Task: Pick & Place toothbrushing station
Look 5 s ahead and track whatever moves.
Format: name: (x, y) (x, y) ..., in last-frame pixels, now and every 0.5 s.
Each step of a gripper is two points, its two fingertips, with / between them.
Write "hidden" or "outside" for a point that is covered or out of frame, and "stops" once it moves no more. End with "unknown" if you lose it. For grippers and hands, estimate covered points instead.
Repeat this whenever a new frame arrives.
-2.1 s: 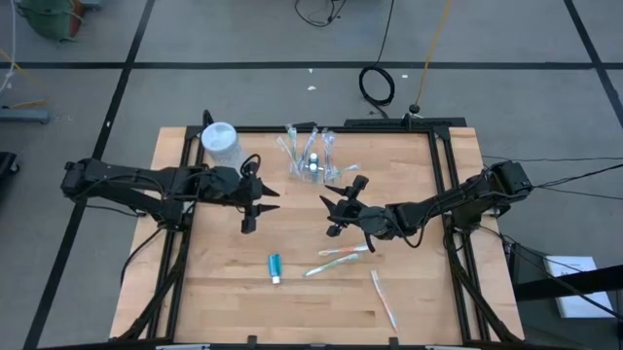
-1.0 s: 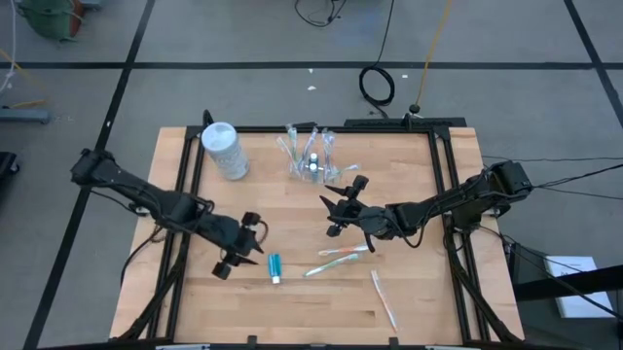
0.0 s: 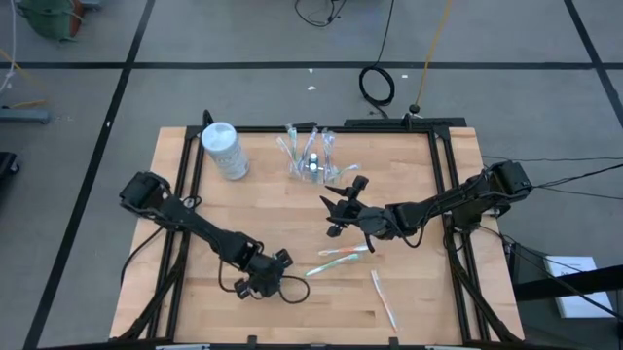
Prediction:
blue toothpaste tube: hidden (274, 263) (275, 262) (275, 262) (275, 262) (283, 250) (304, 221) (314, 193) (311, 173) (317, 169) (319, 170)
robot's left gripper: (279, 281)/(271, 287) (275, 278)/(266, 280) (270, 268)/(262, 265) (272, 271)/(264, 268) (272, 274)/(264, 270) (272, 273)/(268, 271) (303, 261)/(299, 264) (320, 187)/(319, 193) (318, 168)/(318, 173) (325, 166)/(326, 172) (326, 161)/(327, 166)
robot's right gripper: (321, 195)/(326, 186) (322, 195)/(326, 187) (322, 195)/(326, 187) (322, 195)/(326, 187) (322, 195)/(326, 187) (322, 195)/(326, 187) (327, 195)/(332, 186) (348, 197)/(355, 190) (351, 192)/(358, 185) stops

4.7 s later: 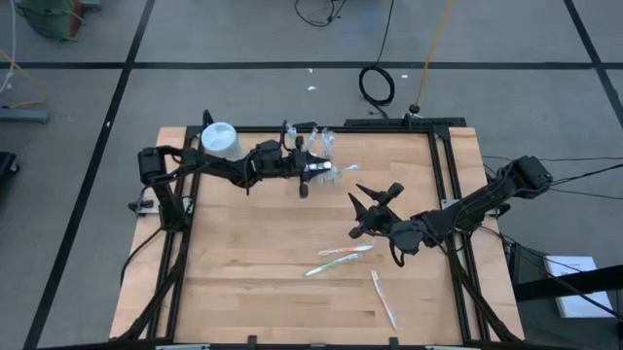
robot's left gripper: (329, 163)/(330, 168) (325, 162)/(326, 167) (323, 163)/(324, 168) (321, 159)/(323, 168) (322, 154)/(324, 164) (292, 173)/(292, 181) (273, 185)/(273, 190) (280, 185)/(281, 190) stops
robot's right gripper: (350, 193)/(357, 185) (350, 193)/(357, 185) (350, 193)/(357, 185) (350, 193)/(357, 185) (349, 190)/(356, 183) (331, 208)/(334, 198) (333, 258)/(332, 248) (351, 271)/(349, 262) (357, 256)/(356, 247) (358, 246)/(356, 238) (342, 240)/(340, 231)

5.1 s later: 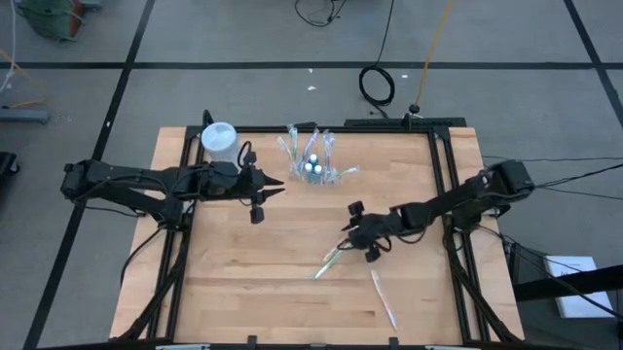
orange and white toothbrush: (342, 242) (340, 243) (336, 236) (326, 200) (316, 171) (314, 155) (316, 157) (322, 161) (329, 164) (331, 167) (332, 173)
robot's right gripper: (344, 240)/(341, 232) (346, 244)/(343, 237) (342, 242)/(342, 241) (322, 211)/(322, 211) (310, 163)/(310, 163) (317, 153)/(317, 153) (316, 154)/(316, 154) (318, 167)/(318, 167) (329, 169)/(329, 169) (332, 170)/(335, 167) (329, 177)/(337, 171)

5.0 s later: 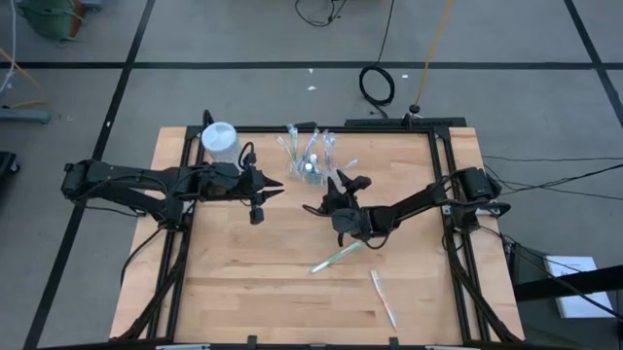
orange and white toothbrush: (332, 173) (315, 170) (314, 164) (315, 157) (318, 160) (322, 161) stops
robot's left gripper: (283, 185)/(284, 190) (283, 184)/(284, 190) (283, 184)/(284, 190) (284, 184)/(285, 189) (284, 184)/(285, 189) (284, 184)/(284, 190) (284, 184)/(285, 189) (292, 202)/(292, 207) (326, 246)/(326, 251) (338, 253)/(339, 257) (322, 252)/(322, 256)
robot's right gripper: (329, 177)/(337, 171) (311, 181)/(318, 174) (312, 169)/(319, 162) (314, 161)/(320, 155) (320, 163)/(322, 161) (329, 168)/(331, 166) (329, 173)/(336, 167) (345, 185)/(353, 175) (350, 199)/(356, 189) stops

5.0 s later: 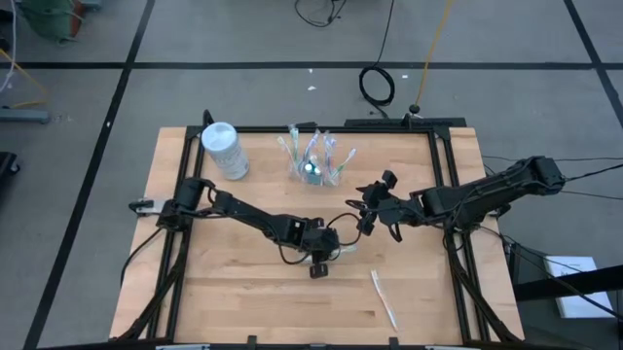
green and white toothbrush: (329, 254) (300, 246) (291, 191) (291, 149) (302, 148) (297, 154) stops
wrapped white and orange toothbrush: (384, 299) (384, 299) (384, 299) (384, 299) (384, 299) (384, 299) (384, 299) (384, 299) (384, 299) (383, 298) (378, 280)
robot's left gripper: (322, 252)/(322, 256) (303, 244)/(303, 244) (298, 181)/(298, 181) (288, 147)/(288, 147) (303, 146)/(303, 146) (298, 165)/(298, 165) (297, 163)/(300, 167) (292, 161)/(299, 171) stops
robot's right gripper: (351, 199)/(356, 189) (351, 199)/(356, 189) (352, 199)/(357, 189) (351, 199)/(357, 189) (351, 199)/(357, 189) (351, 199)/(357, 189) (351, 200)/(356, 190) (368, 259)/(370, 250) (382, 293)/(386, 285) (374, 290)/(379, 282) (370, 283)/(370, 283)

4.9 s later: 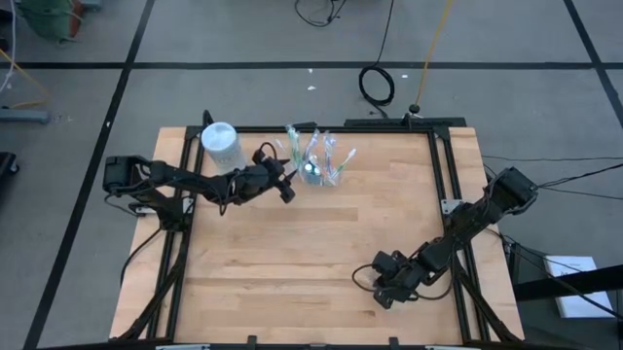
wrapped white and orange toothbrush: (383, 291) (359, 235) (336, 179) (327, 159) stops
robot's left gripper: (291, 161)/(298, 171) (290, 172)/(297, 183) (290, 173)/(296, 185) (289, 175)/(295, 186) (285, 178)/(290, 189) (284, 179)/(290, 191) (268, 183)/(272, 195) (229, 168)/(232, 182) (224, 171)/(227, 184) (233, 177)/(236, 190) (241, 184)/(243, 196)
robot's right gripper: (374, 286)/(375, 284) (336, 257)/(336, 257) (328, 166)/(328, 166) (325, 157)/(325, 157) (332, 162)/(332, 162) (334, 163)/(336, 161) (347, 172)/(352, 165) (374, 182)/(377, 175) (392, 182)/(394, 177) (398, 181)/(399, 179) (390, 197)/(390, 197)

